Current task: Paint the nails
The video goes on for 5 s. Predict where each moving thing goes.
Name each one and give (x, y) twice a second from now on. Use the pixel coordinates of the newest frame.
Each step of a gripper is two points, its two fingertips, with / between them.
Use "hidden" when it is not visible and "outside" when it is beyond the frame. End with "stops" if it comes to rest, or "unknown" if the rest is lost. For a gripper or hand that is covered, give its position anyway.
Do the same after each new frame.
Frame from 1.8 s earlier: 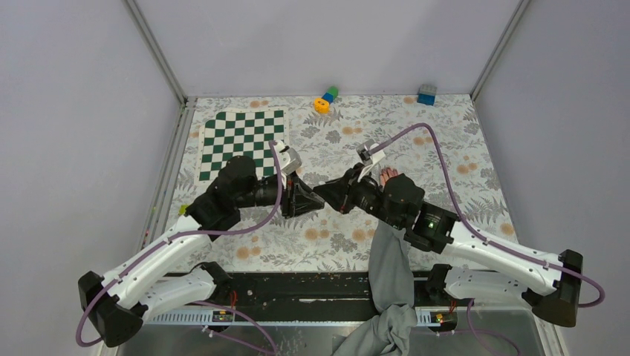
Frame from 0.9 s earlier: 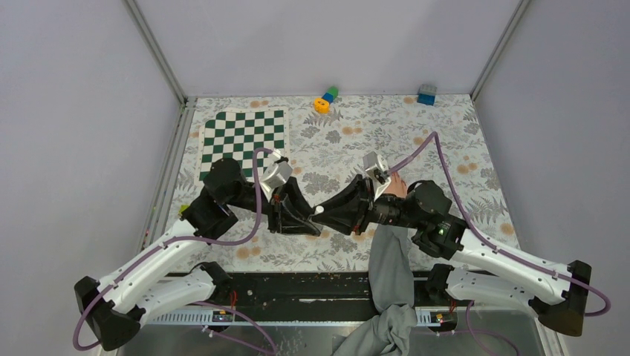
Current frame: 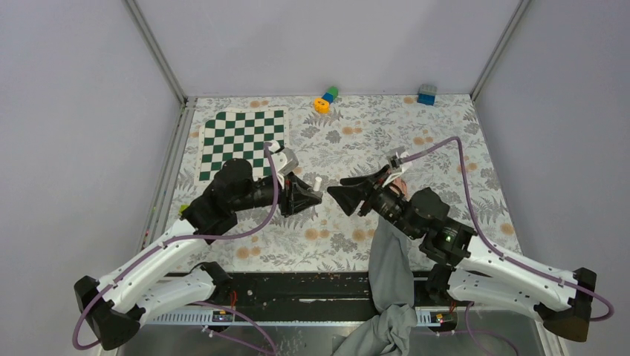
clear nail polish bottle: (316, 194) (314, 194) (314, 194) (314, 194) (318, 198) (318, 210) (314, 221) (317, 207) (315, 200) (313, 193) (314, 193)
white brush cap: (318, 183) hidden hidden hidden (322, 184) (319, 194) (315, 206) (317, 198) hidden hidden hidden
robot's left gripper: (320, 194)/(322, 199) (317, 193)/(320, 198) (317, 193)/(320, 197) (317, 193)/(320, 197) (323, 196)/(325, 201) (325, 210)/(325, 216) (323, 221)/(321, 228) (323, 207)/(323, 214) (317, 191)/(319, 196) stops
robot's right gripper: (328, 187)/(340, 179) (312, 180)/(323, 177) (310, 180)/(316, 178) (312, 179)/(316, 178) (316, 183)/(319, 181) (313, 199)/(314, 195) (311, 213)/(310, 207) (327, 202)/(334, 184) (329, 183)/(339, 176) (311, 179)/(323, 174) (309, 180)/(318, 176)

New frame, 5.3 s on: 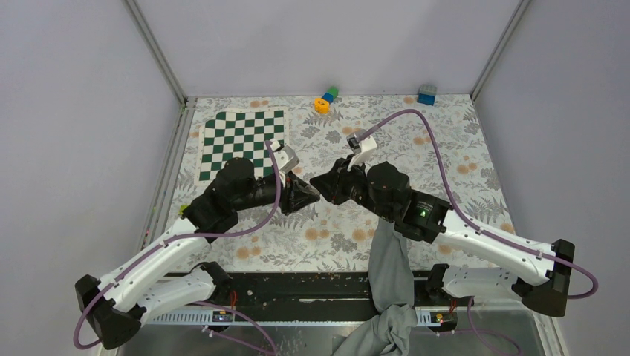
clear nail polish bottle: (314, 193) (317, 200) (314, 218) (314, 221) (314, 205) (312, 193) (309, 189) (309, 189) (309, 189) (311, 191) (312, 206)
white brush cap: hidden (319, 189) (315, 202) (316, 208) (315, 194) (312, 182) (309, 178) hidden hidden hidden (312, 197)
robot's left gripper: (317, 192)/(320, 197) (322, 198)/(323, 203) (322, 220)/(320, 226) (322, 224)/(320, 230) (322, 206)/(322, 212) (315, 190)/(317, 196) (313, 187)/(316, 192) (313, 187)/(316, 191) (313, 187)/(316, 192) (315, 189)/(317, 194) (322, 202)/(322, 208)
robot's right gripper: (312, 179)/(315, 178) (314, 185)/(317, 183) (310, 209)/(311, 205) (310, 220)/(310, 206) (323, 199)/(332, 183) (316, 186)/(327, 179) (306, 179)/(316, 175) (304, 174)/(314, 170) (304, 174)/(310, 171) (306, 175)/(310, 173) (307, 189)/(309, 185)

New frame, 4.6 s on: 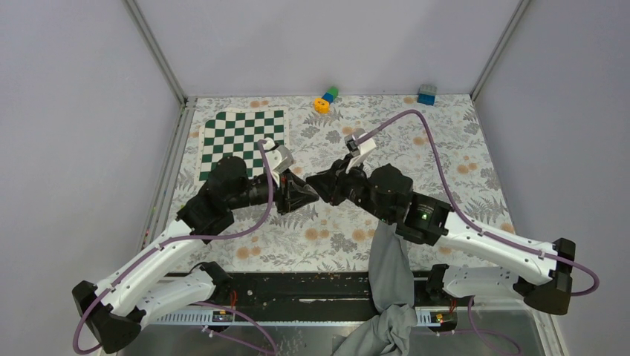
clear nail polish bottle: (312, 193) (312, 211) (314, 220) (318, 219) (320, 215) (309, 192) (286, 162) (272, 146) (264, 135) (259, 127) (261, 125)
white brush cap: hidden (312, 197) (314, 202) (321, 199) (329, 188) (353, 161) (376, 150) (383, 149) stops
robot's left gripper: (317, 191)/(319, 196) (322, 207)/(321, 214) (322, 219)/(319, 226) (326, 220)/(324, 227) (327, 218)/(325, 224) (318, 196)/(319, 202) (294, 165)/(297, 169) (276, 149)/(280, 153) (266, 135)/(271, 137) (262, 130)/(267, 131) (265, 128)/(270, 129)
robot's right gripper: (307, 178)/(311, 176) (306, 195)/(307, 191) (306, 210)/(306, 205) (314, 203)/(315, 198) (321, 194)/(322, 189) (345, 163)/(348, 160) (377, 146)/(380, 145) (379, 142)/(382, 142) (388, 135)/(391, 136) (384, 150)/(388, 152) (384, 149)/(387, 151)

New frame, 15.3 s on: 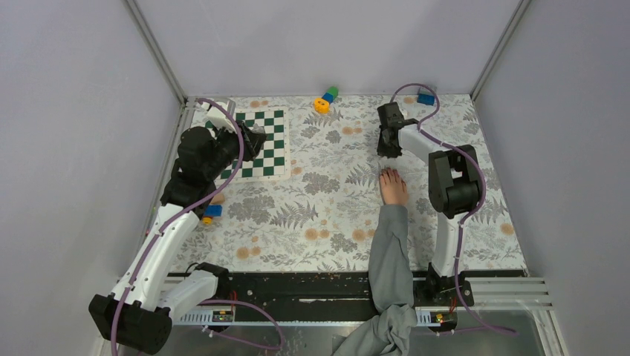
clear nail polish bottle: (258, 131) (258, 131) (258, 131) (258, 131) (258, 131) (259, 132) (259, 132) (259, 135) (263, 141) (266, 146) (266, 147)
robot's left gripper: (260, 133)/(266, 134) (260, 133)/(266, 134) (260, 133)/(266, 134) (260, 133)/(266, 134) (260, 133)/(265, 134) (260, 134)/(266, 135) (261, 136)/(266, 137) (260, 136)/(265, 137) (266, 145)/(271, 146) (267, 148)/(272, 149) (268, 150)/(273, 151)

